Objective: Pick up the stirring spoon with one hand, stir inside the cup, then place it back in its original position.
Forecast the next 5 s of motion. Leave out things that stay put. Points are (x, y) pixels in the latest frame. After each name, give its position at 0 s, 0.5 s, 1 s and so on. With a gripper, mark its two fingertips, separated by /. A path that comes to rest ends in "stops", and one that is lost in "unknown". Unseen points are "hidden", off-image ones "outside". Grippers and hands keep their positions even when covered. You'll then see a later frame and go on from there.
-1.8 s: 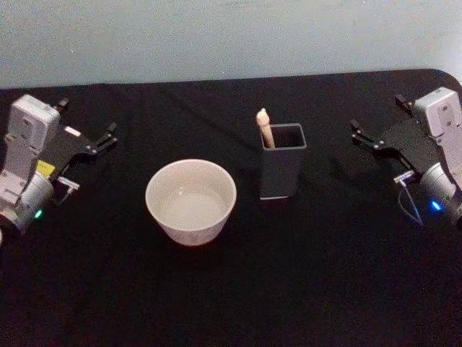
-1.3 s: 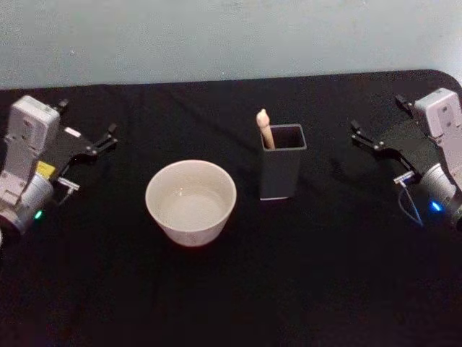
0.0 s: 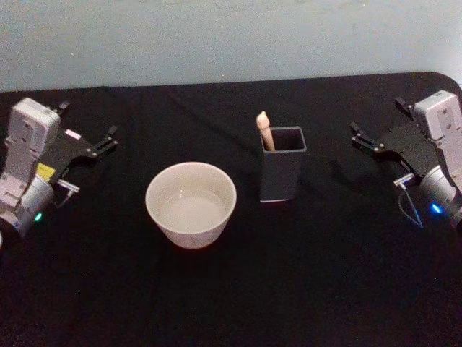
robot's right gripper: (355, 122)/(398, 98) (352, 119)/(395, 95) (324, 108)/(365, 83) (289, 115)/(324, 86) (273, 143)/(303, 113) (262, 134)/(292, 104) (255, 129)/(284, 100) (252, 131)/(280, 102) (251, 131)/(280, 103) (256, 125)/(274, 107) (264, 119)/(270, 113)

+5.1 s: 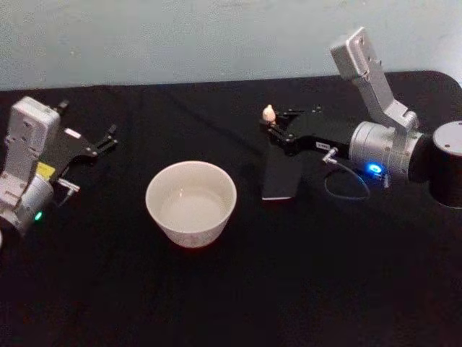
metal spoon with cream handle: (274, 145) (276, 132) (278, 119) (271, 106) (257, 94) (244, 82) (219, 120) (194, 159) (188, 173) (186, 180) (190, 176)
robot's right gripper: (264, 119)/(270, 113) (264, 118)/(270, 111) (267, 93)/(274, 86) (280, 52)/(288, 45) (274, 33)/(283, 26) (236, 47)/(244, 39) (194, 98)/(201, 88) (183, 132)/(190, 122) (175, 154)/(181, 144) (175, 158)/(181, 149) (180, 149)/(186, 140)

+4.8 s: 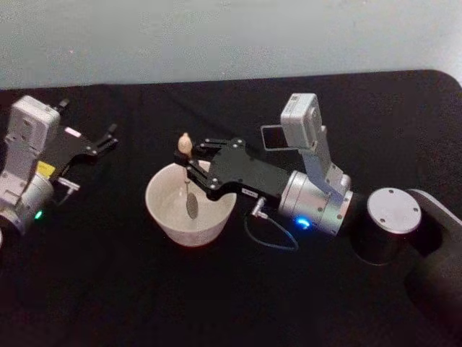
metal spoon with cream handle: (188, 176) (193, 175) (198, 174) (206, 178) (206, 186) (192, 190) (184, 181) (193, 168) (204, 171) (210, 177) (197, 193)
robot's right gripper: (178, 151)/(184, 142) (182, 148)/(189, 139) (188, 147)/(195, 139) (200, 148)/(206, 140) (198, 164)/(205, 155) (181, 168)/(187, 158) (173, 156)/(179, 147) (184, 140)/(191, 132) (200, 141)/(207, 133) (204, 154)/(210, 146) (189, 170)/(195, 161)

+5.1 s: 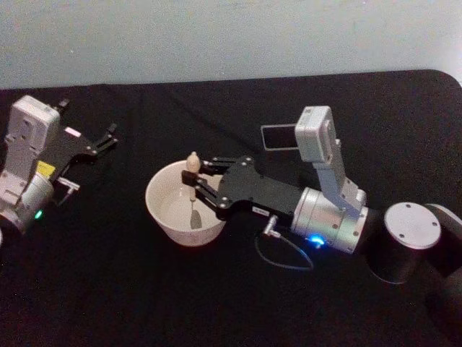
metal spoon with cream handle: (193, 194) (178, 192) (191, 177) (205, 168) (204, 183) (191, 188) (185, 176) (187, 162) (193, 160) (197, 139) (227, 116)
robot's right gripper: (185, 171)/(191, 162) (166, 166)/(172, 157) (175, 145)/(181, 137) (196, 140)/(203, 132) (198, 157)/(204, 149) (180, 166)/(186, 158) (169, 154)/(175, 146) (178, 138)/(185, 130) (184, 136)/(191, 128) (186, 110)/(194, 102) (208, 59)/(216, 51)

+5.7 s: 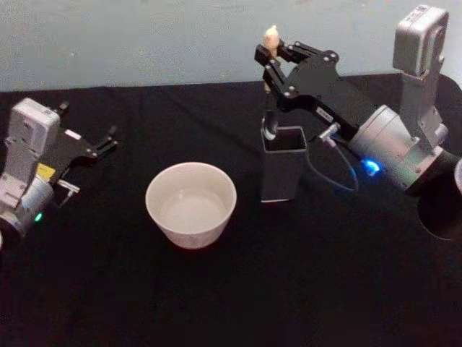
metal spoon with cream handle: (269, 83) (273, 95) (276, 107) (279, 119) (278, 137) (276, 151) (275, 154) (271, 147) stops
robot's right gripper: (262, 43)/(271, 36) (277, 53)/(287, 47) (275, 65)/(284, 58) (274, 85)/(284, 79) (272, 110)/(281, 104) (273, 125)/(281, 119) (272, 130)/(281, 124) (267, 131)/(284, 119) (259, 137)/(293, 113) (262, 121)/(302, 95) (323, 85)/(369, 67)

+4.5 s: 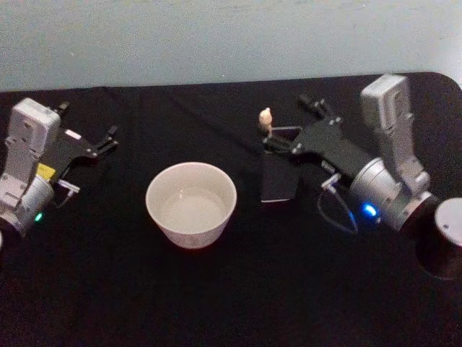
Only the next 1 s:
robot's right gripper: (262, 121)/(302, 95) (323, 85)/(369, 67) (326, 119)/(368, 101)

